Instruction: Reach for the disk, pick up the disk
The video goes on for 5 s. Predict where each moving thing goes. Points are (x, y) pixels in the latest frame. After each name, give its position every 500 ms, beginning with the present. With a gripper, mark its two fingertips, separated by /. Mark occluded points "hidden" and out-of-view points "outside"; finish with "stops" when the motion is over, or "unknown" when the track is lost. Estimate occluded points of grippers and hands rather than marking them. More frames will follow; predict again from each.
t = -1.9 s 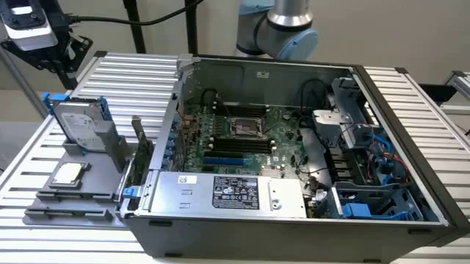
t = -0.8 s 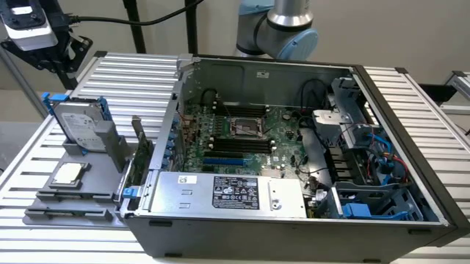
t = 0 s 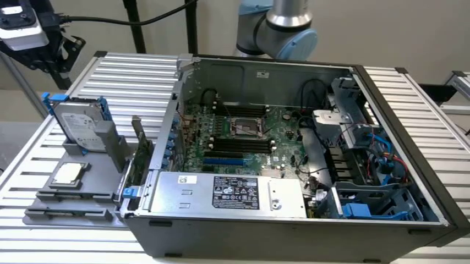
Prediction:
black two-finger gripper: (63, 89)/(69, 87) (58, 88)/(64, 86) (53, 87)/(59, 85) (48, 86)/(54, 85) stops

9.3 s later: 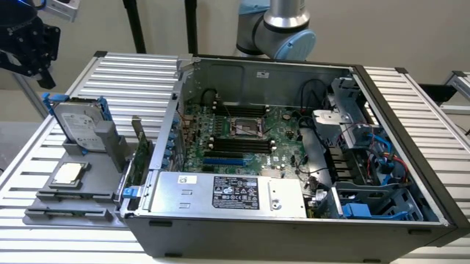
black two-finger gripper: (48, 89)/(51, 85) (49, 88)/(53, 85) (51, 88)/(54, 84) (52, 88)/(56, 84) (53, 87)/(57, 84) (52, 89)/(58, 83) (51, 92)/(60, 83) (49, 95)/(61, 82) (48, 97)/(63, 82) (48, 101)/(64, 84) (50, 105)/(65, 89)

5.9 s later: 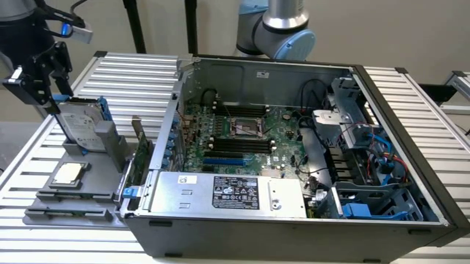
black two-finger gripper: (54, 113)/(69, 96) (57, 117)/(71, 100) (58, 118)/(72, 101) (59, 119)/(73, 102) (59, 119)/(73, 103) (61, 118)/(71, 104) (62, 117)/(70, 106) (63, 115)/(68, 109) stops

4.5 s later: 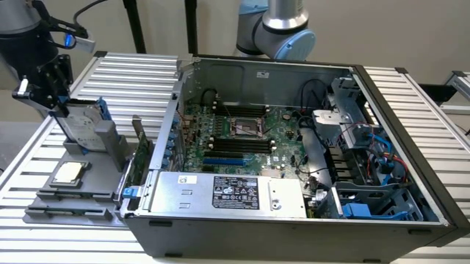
hard disk in blue caddy: (84, 125) (84, 125) (84, 125) (84, 125) (84, 124) (84, 124) (82, 121) (80, 117) (76, 110) (73, 100) (69, 90)
black two-finger gripper: (62, 117)/(68, 110) (62, 117)/(67, 110) (62, 117)/(67, 111) (62, 117)/(67, 111) (62, 117)/(67, 110) (61, 116)/(66, 109) (59, 112)/(64, 106) (55, 106)/(61, 100) (51, 98)/(56, 92) (44, 87)/(49, 81) (40, 76)/(45, 70)

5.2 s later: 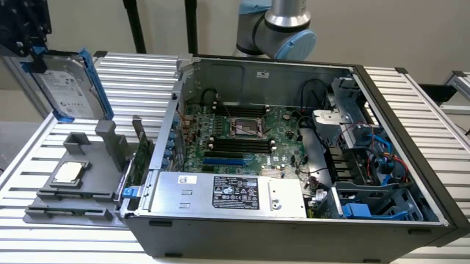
hard disk in blue caddy: (68, 86) (71, 76) (76, 65) (84, 54) (94, 48) (106, 44) (119, 43) (132, 43) (145, 44) (161, 46) (176, 48)
black two-finger gripper: (38, 72)/(43, 66) (41, 60)/(46, 54) (46, 48)/(51, 43) (54, 37)/(59, 32) (64, 29)/(69, 24) (76, 24)/(80, 19) (90, 23)/(94, 18) (104, 22)/(108, 17) (119, 23)/(122, 18) (135, 25)/(138, 20) (152, 27)/(154, 22)

